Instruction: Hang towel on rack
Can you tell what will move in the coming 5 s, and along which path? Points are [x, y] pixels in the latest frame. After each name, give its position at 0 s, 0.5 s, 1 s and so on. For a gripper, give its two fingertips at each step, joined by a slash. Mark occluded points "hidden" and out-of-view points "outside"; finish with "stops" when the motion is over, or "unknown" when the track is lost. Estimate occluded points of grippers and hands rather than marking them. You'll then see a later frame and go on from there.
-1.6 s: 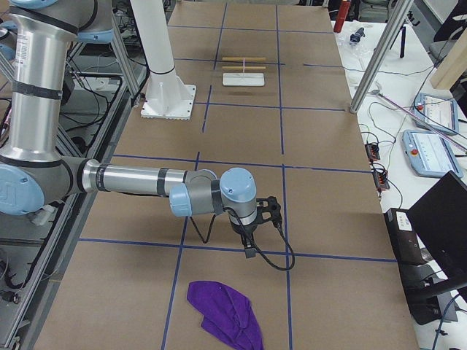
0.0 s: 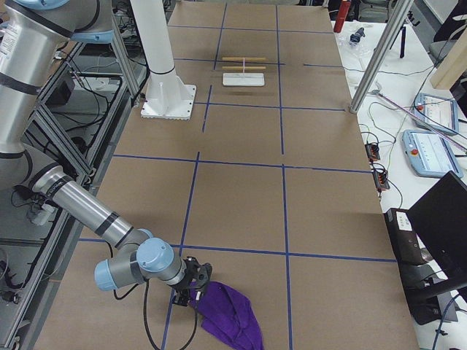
robot's right gripper: [199, 277]/[192, 299] [194, 284]/[189, 302] [194, 285]/[189, 302] [189, 290]/[185, 306] [188, 295]/[187, 301] [191, 297]/[191, 297] [195, 294]/[195, 294] [199, 289]/[199, 289] [197, 285]/[196, 301] [196, 284]/[195, 301] [196, 281]/[196, 297]

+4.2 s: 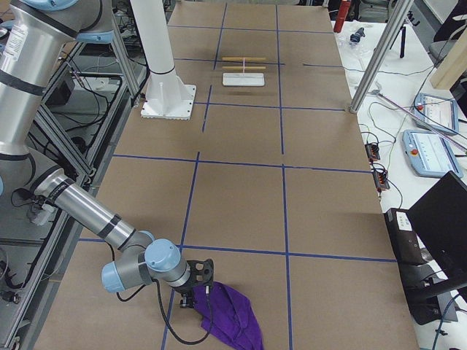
purple towel: [228, 314] [228, 314] [228, 314] [228, 314] [229, 313] [230, 312] [231, 299] [247, 250] [272, 187] [281, 143] [274, 120]
robot's left gripper: outside outside outside outside outside outside outside outside outside [285, 2]/[282, 6] [279, 30]/[283, 30]
robot's right gripper: [196, 284]/[195, 303] [196, 282]/[196, 299] [196, 280]/[196, 296] [193, 282]/[194, 298] [192, 286]/[192, 297] [193, 290]/[194, 290] [220, 257]/[220, 258] [252, 222]/[252, 222] [279, 155]/[280, 156] [283, 103]/[283, 103] [273, 72]/[273, 72]

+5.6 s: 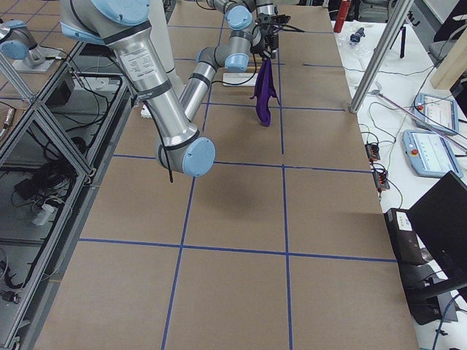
purple towel: [265, 90] [262, 89] [259, 87] [256, 85] [256, 85] [254, 87] [252, 80] [250, 68] [249, 66] stops
robot's left gripper: [266, 59]/[273, 60] [261, 65]/[268, 65] [259, 68]/[266, 68] [258, 70]/[263, 70] [258, 71]/[259, 72] [258, 71]/[258, 71] [256, 58]/[256, 58] [252, 47]/[252, 47] stops
robot's right gripper: [265, 59]/[265, 59] [262, 58]/[262, 58] [259, 57]/[260, 57] [257, 54]/[257, 54] [256, 54]/[257, 54] [247, 56]/[253, 60] [247, 69]/[259, 82] [262, 106]/[273, 118] [265, 148]/[280, 160] [263, 174]/[278, 189] [258, 188]/[271, 206]

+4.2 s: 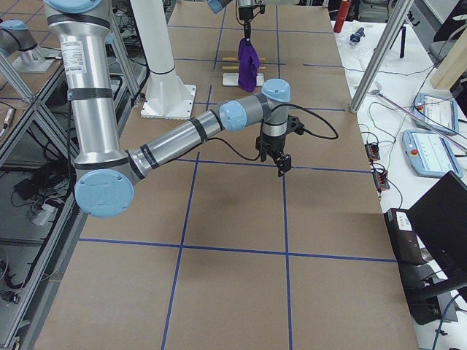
robot's left gripper: [248, 47]/[248, 47] [248, 48]/[248, 48] [251, 50]/[251, 50] [253, 48]/[250, 51] [258, 28]/[252, 33] [254, 15]/[251, 20] [250, 5]/[247, 10] outside stops
robot's right gripper: [264, 163]/[280, 177] [262, 180]/[276, 197] [255, 192]/[268, 211] [247, 212]/[256, 234] [241, 231]/[246, 257] [236, 235]/[239, 261] [238, 234]/[240, 260] [239, 233]/[242, 259] stops

